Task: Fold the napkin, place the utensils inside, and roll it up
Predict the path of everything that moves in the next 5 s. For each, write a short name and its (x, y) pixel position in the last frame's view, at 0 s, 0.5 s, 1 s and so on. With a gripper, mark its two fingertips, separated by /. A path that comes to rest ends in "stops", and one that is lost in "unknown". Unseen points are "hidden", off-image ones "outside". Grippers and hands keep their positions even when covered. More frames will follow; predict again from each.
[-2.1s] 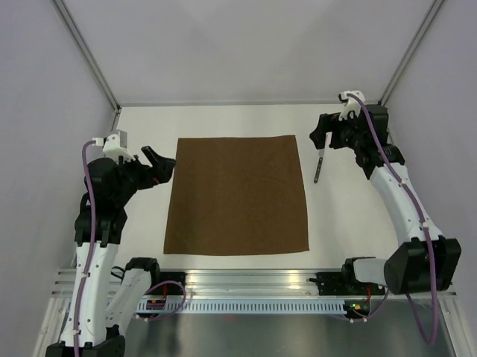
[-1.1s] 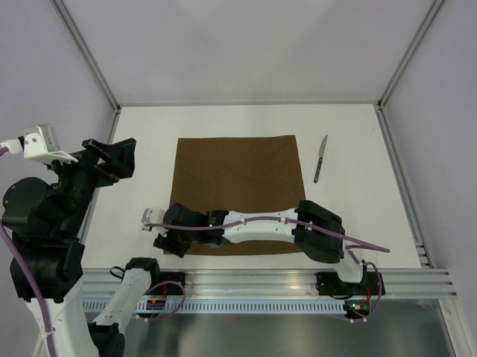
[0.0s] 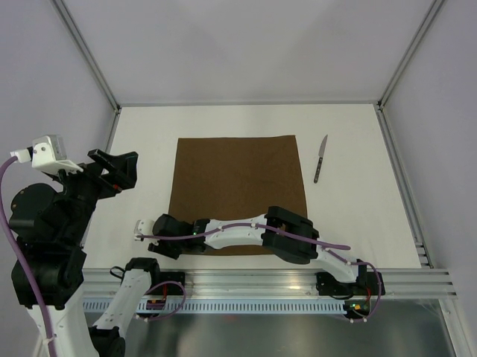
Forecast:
brown cloth napkin: (237, 196) (237, 197) (237, 197) (241, 192) (245, 187) (251, 182) (257, 178) (259, 176) (261, 175) stops
robot's left gripper: (106, 159)/(135, 151) (106, 159)/(134, 151) (105, 159)/(134, 151) (109, 160)/(138, 152) (123, 167)/(150, 160) (131, 178)/(157, 172) (134, 180)/(159, 173) stops
robot's right gripper: (164, 252)/(166, 244) (165, 249)/(165, 249) (164, 242)/(164, 242) (173, 210)/(173, 210) (212, 180)/(212, 180) (244, 155)/(244, 155) (264, 147)/(264, 147) (276, 140)/(276, 140) (282, 130)/(282, 130) stops

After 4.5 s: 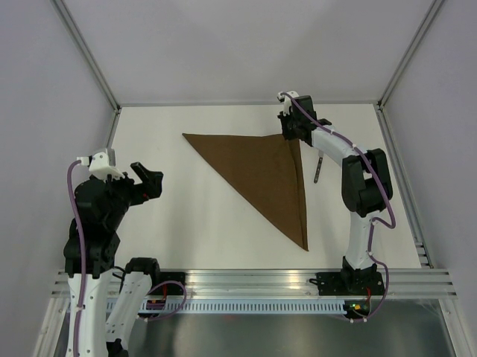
robot's left gripper: (135, 178)/(160, 172) (135, 178)/(160, 172) (135, 178)/(160, 172) (135, 178)/(160, 172) (135, 178)/(160, 172) (137, 180)/(162, 174) (140, 181)/(165, 175) (143, 181)/(167, 175) (153, 180)/(175, 175) stops
robot's right gripper: (285, 132)/(285, 132) (284, 132)/(284, 132) (284, 127)/(284, 127) (285, 123)/(285, 123) (285, 123)/(285, 123) (288, 131)/(288, 131) (289, 132)/(289, 132) (291, 132)/(304, 129) (315, 142)/(327, 140) (316, 155)/(327, 154) (317, 161)/(326, 161)

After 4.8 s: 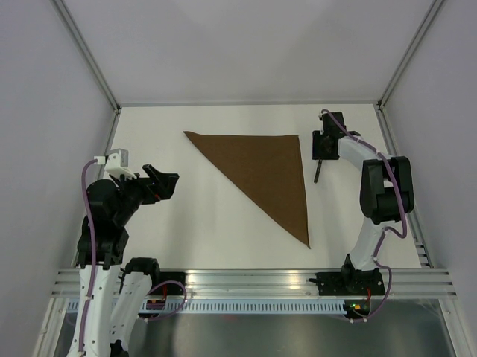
dark-handled table knife: (320, 159) (321, 160) (321, 161) (301, 151) (252, 170) (243, 176) (242, 178) stops
robot's left gripper: (155, 178)/(176, 174) (155, 178)/(176, 174) (156, 178)/(177, 174) (156, 176)/(177, 171) (152, 170)/(174, 164) stops
robot's right gripper: (317, 157)/(326, 157) (321, 161)/(325, 161) (323, 162)/(323, 162) (302, 153)/(302, 153) (250, 171)/(250, 171) (246, 176)/(246, 176) (245, 180)/(245, 180) (243, 181)/(243, 181) stops

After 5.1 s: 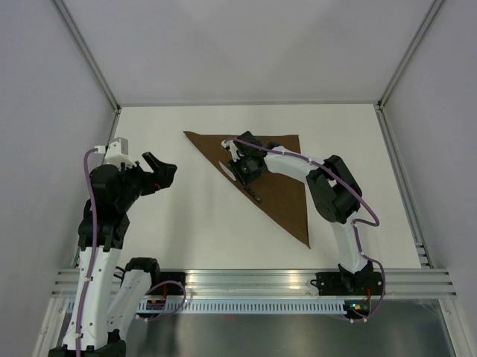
brown cloth napkin: (263, 173) (263, 173) (263, 173) (263, 173) (263, 173) (263, 173) (263, 173) (263, 172) (261, 170) (258, 167) (256, 164)
robot's left gripper: (153, 172)/(174, 166) (172, 163)/(191, 162) (251, 198)/(268, 219) (286, 226)/(293, 249) (303, 233)/(307, 253) (306, 240)/(308, 254) (307, 238)/(308, 248) (309, 242)/(309, 242) (313, 221)/(313, 221) (278, 184)/(278, 184) (244, 166)/(244, 166)
robot's right gripper: (240, 185)/(245, 181) (239, 156)/(248, 151) (315, 140)/(325, 141) (321, 143)/(330, 144) stops

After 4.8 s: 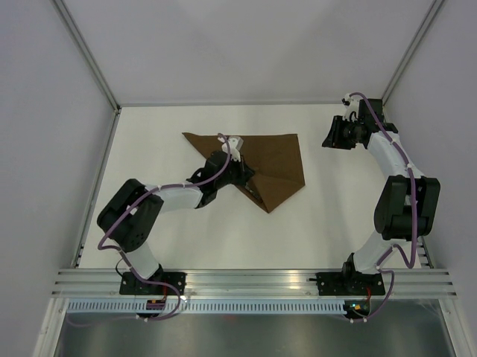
robot's left gripper: (254, 172)/(254, 172) (238, 165)/(238, 165) (233, 168)/(233, 168) (230, 165)/(230, 165) (227, 164)/(229, 163) (208, 154)/(212, 150) (182, 132)/(187, 126) (181, 140)/(186, 134) (184, 138)/(188, 134) (190, 140)/(190, 140) (187, 148)/(187, 148)

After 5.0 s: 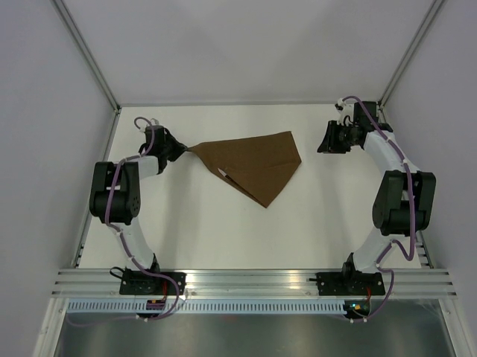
brown cloth napkin: (256, 163) (257, 163) (264, 167) (267, 169) (267, 170) (267, 170) (267, 170) (267, 170) (267, 170) (265, 170) (263, 172)
robot's left gripper: (186, 147)/(186, 147) (208, 134)/(208, 134) (253, 164)/(253, 164) (260, 184)/(260, 184) (262, 192)/(266, 195) (265, 195)/(269, 199) (261, 174)/(268, 178) (222, 147)/(229, 147) (221, 164)/(227, 164) (225, 175)/(230, 174) (228, 187)/(233, 186)
robot's right gripper: (319, 150)/(323, 150) (309, 153)/(313, 153) (305, 152)/(309, 152) (304, 154)/(307, 154) (303, 155)/(307, 155) (302, 155)/(306, 155) (302, 156)/(306, 156) (306, 170)/(310, 169) (300, 178)/(304, 178) (296, 173)/(299, 172) (291, 168)/(295, 167)

